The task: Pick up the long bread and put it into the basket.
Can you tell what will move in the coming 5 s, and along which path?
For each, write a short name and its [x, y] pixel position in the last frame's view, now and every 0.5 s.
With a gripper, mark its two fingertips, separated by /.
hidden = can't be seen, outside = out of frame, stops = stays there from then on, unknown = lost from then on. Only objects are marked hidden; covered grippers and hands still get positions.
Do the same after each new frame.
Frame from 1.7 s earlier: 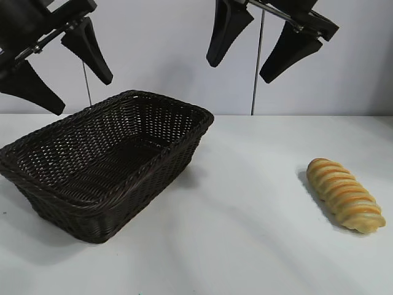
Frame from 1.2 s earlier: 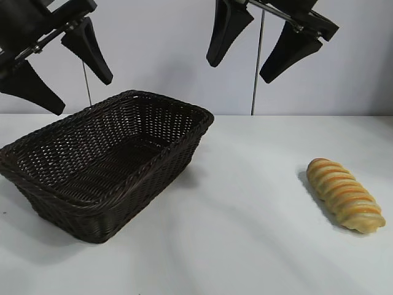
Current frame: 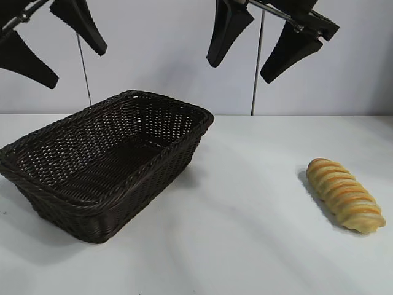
dark wicker basket: [104, 163] [104, 163] [104, 163] [104, 163] [104, 163] [104, 163] [104, 163] [109, 165] [118, 168] [126, 171] [138, 164]
left gripper: [55, 86]/[104, 53] [27, 109]/[79, 78] [0, 132]/[53, 104] [0, 176]/[49, 142] [5, 192]/[60, 151] [10, 205]/[67, 160] [16, 218]/[68, 174] [25, 218]/[65, 182] [33, 214]/[58, 188] [42, 208]/[51, 194] [50, 188]/[61, 176]

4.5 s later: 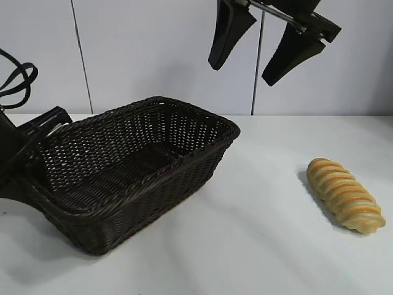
dark wicker basket: [126, 171] [137, 165] [148, 158] [152, 155] [144, 154] [145, 161] [149, 172] stops
left gripper: [42, 209]/[50, 194] [49, 189]/[60, 177] [57, 168]/[71, 160] [60, 156]/[75, 150] [58, 154]/[73, 148] [61, 161]/[76, 154] [67, 172]/[82, 166] [62, 158]/[87, 149] [56, 141]/[91, 130] [49, 116]/[92, 102] [60, 107]/[104, 88]

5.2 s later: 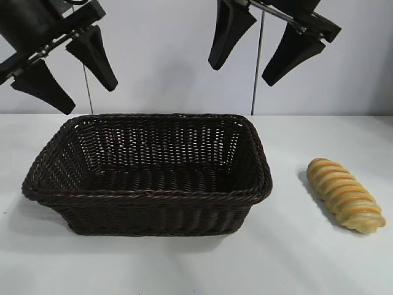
long ridged bread: [345, 195] [345, 195] [345, 195] [345, 195] [345, 195] [345, 196] [346, 187] [345, 163] [348, 118] [344, 91] [323, 78]
right gripper: [214, 68]/[267, 84] [250, 73]/[303, 85] [279, 98]/[331, 103] [307, 122]/[359, 121] [321, 155]/[372, 150] [319, 186]/[365, 180] [322, 183]/[361, 178] [329, 158]/[357, 153] [334, 112]/[360, 107] [331, 84]/[358, 81] [309, 70]/[337, 68]

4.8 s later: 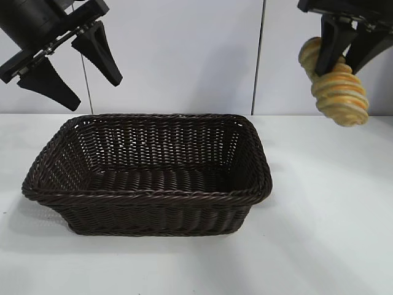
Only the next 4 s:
long ridged bread: [333, 82] [300, 69] [216, 105] [177, 133] [164, 156] [158, 165] stops
right gripper: [320, 74]/[348, 72] [287, 61]/[315, 58] [204, 99]/[231, 96] [167, 129]/[192, 124] [157, 128]/[198, 124] [179, 94]/[226, 98] [228, 68]/[272, 75] [236, 64]/[281, 73] [236, 71]/[282, 81]

